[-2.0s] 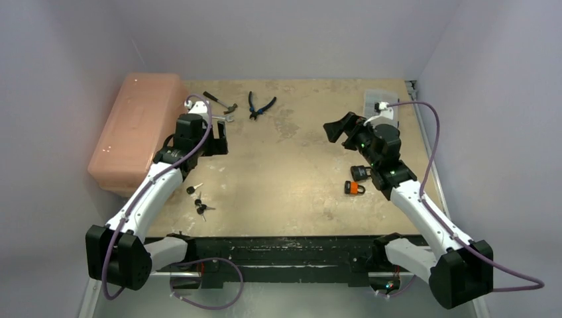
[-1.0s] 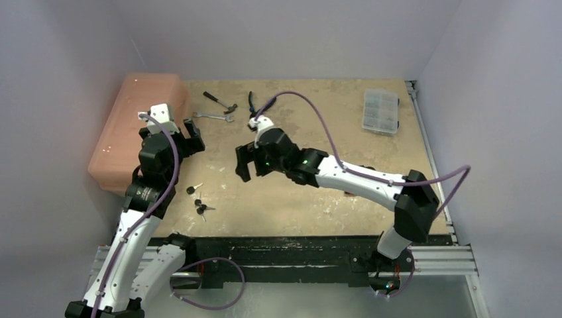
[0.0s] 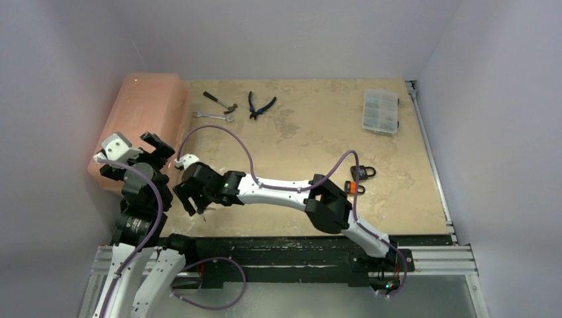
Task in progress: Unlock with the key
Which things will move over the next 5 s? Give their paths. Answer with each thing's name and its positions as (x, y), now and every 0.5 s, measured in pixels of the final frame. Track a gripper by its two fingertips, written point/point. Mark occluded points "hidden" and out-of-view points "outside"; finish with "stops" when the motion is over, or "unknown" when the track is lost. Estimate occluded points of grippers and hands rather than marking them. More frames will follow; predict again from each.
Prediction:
bunch of black-headed keys: (202, 207) (202, 207) (202, 207) (217, 206) (232, 204) (247, 202) (252, 182) (258, 179) (259, 176) (265, 170) (264, 167)
robot's left gripper: (130, 154)/(154, 135) (129, 154)/(155, 134) (131, 153)/(157, 134) (134, 152)/(159, 133) (146, 145)/(173, 132) (182, 137)/(208, 136) (196, 148)/(219, 147) (220, 155)/(236, 156) (237, 168)/(248, 167) (229, 162)/(241, 169) (238, 163)/(247, 178)
robot's right gripper: (185, 207)/(202, 194) (188, 211)/(202, 200) (190, 210)/(202, 200) (197, 203)/(199, 201) (219, 203)/(220, 202) (245, 194)/(246, 193) (249, 180)/(249, 180) (257, 173)/(258, 172) (258, 170)/(258, 169) (265, 162)/(265, 162) (269, 163)/(270, 163)

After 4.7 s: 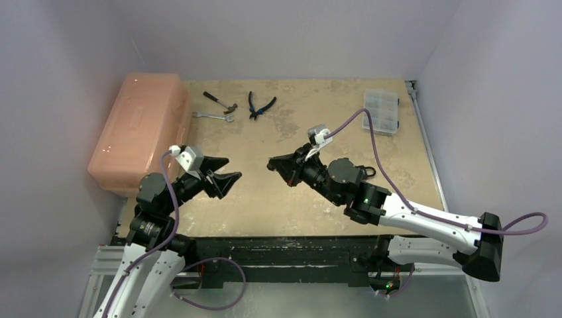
bunch of black-headed keys: (270, 166) (259, 168) (251, 170) (249, 172) (248, 170) (246, 165) (247, 167) stops
robot's left gripper: (229, 160)/(240, 172) (244, 164)/(251, 180) (247, 164)/(252, 174) (246, 163)/(250, 171) (248, 168)/(248, 168) (246, 159)/(246, 159) (245, 158)/(245, 158) (248, 161)/(248, 161) (247, 159)/(247, 159) stops
robot's right gripper: (271, 160)/(272, 160) (265, 164)/(265, 164) (252, 162)/(252, 162) (250, 165)/(250, 165) (249, 167)/(251, 165) (265, 158)/(278, 152) (258, 164)/(269, 157) (251, 170)/(257, 165) (247, 169)/(251, 166) stops

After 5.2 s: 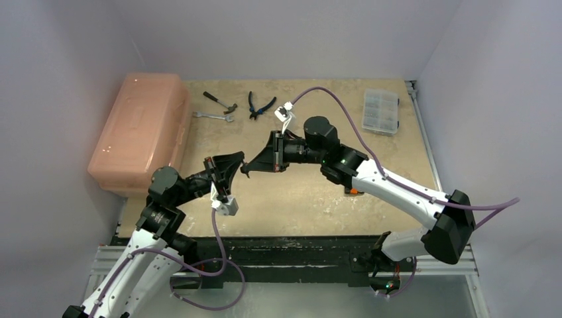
bunch of black-headed keys: (245, 169) (253, 170) (278, 158) (314, 140) (339, 131) (360, 133) (385, 134) (384, 137) (383, 139) (371, 140) (360, 141)
robot's left gripper: (244, 156)/(244, 156) (242, 152)/(247, 166) (247, 153)/(255, 182) (263, 143)/(276, 159) (283, 152)/(301, 161) (319, 159)/(333, 171) (346, 171)/(354, 191) (348, 178)/(354, 197) (350, 184)/(354, 193) (300, 182)/(311, 184) (274, 191)/(285, 187)
robot's right gripper: (248, 169)/(248, 169) (254, 176)/(254, 176) (283, 156)/(283, 156) (317, 142)/(317, 142) (341, 134)/(341, 134) (361, 134)/(361, 134) (385, 135)/(385, 135) (385, 139)/(385, 139) (382, 141)/(382, 141) (375, 141)/(375, 141) (359, 143)/(359, 143)

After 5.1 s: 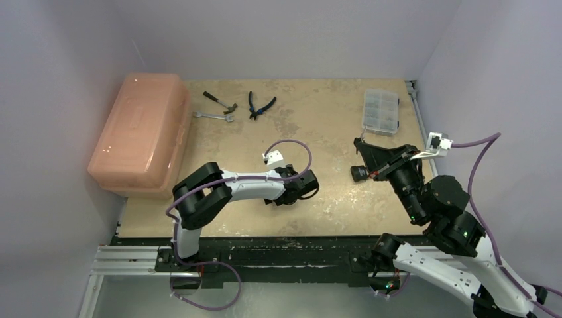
bunch of black-headed keys: (357, 141) (352, 146) (337, 156) (318, 157) (324, 144) (326, 145) (327, 147) (328, 148) (326, 152) (318, 158) (304, 169)
robot's left gripper: (270, 194)/(287, 187) (267, 187)/(291, 183) (272, 172)/(294, 174) (277, 180)/(297, 183) (273, 179)/(294, 183) (271, 184)/(290, 186) (273, 186)/(288, 186) (277, 185)/(286, 186) (273, 180)/(283, 179) (269, 163)/(278, 158) (269, 158)/(275, 151)
robot's right gripper: (359, 143)/(359, 143) (352, 150)/(352, 150) (338, 159)/(338, 159) (318, 160)/(318, 160) (325, 145)/(325, 145) (329, 147)/(329, 147) (330, 148)/(330, 148) (330, 149)/(330, 149) (330, 153)/(330, 153) (322, 158)/(322, 158) (308, 168)/(308, 168)

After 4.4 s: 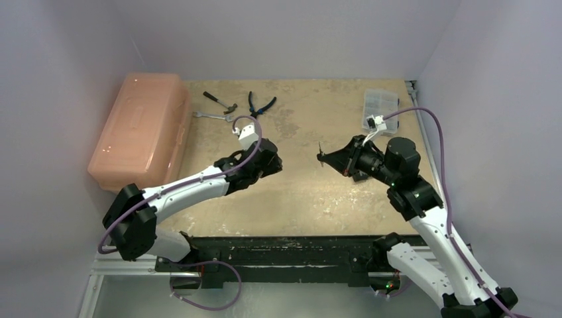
bunch of black-headed keys: (320, 156) (306, 167) (293, 178) (283, 182) (279, 180) (279, 179) (278, 177) stops
robot's right gripper: (324, 156)/(324, 156) (311, 165)/(311, 165) (292, 180)/(292, 180) (285, 181)/(285, 181) (280, 179)/(280, 179) (280, 178)/(280, 178) (280, 176)/(280, 176) stops

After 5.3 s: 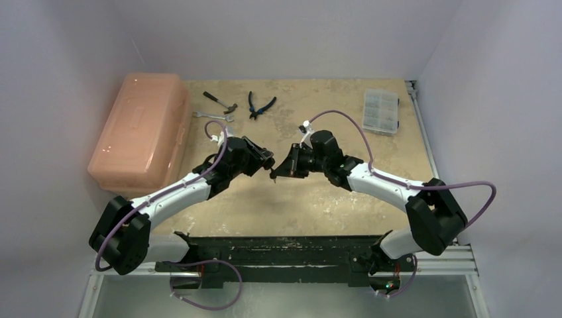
bunch of black-headed keys: (273, 175) (272, 174) (272, 174) (271, 173) (270, 173) (269, 171) (267, 168) (268, 162) (270, 159) stops
orange and black padlock: (267, 161) (266, 161) (266, 161) (266, 161) (264, 161) (264, 159) (262, 157) (263, 150) (264, 147) stops
robot's right gripper: (275, 172)/(275, 172) (274, 172)/(274, 172) (273, 171)/(273, 171) (273, 170)/(273, 170) (272, 170)/(272, 170) (271, 168)/(271, 168) (269, 164)/(269, 164) (271, 157)/(271, 157) stops

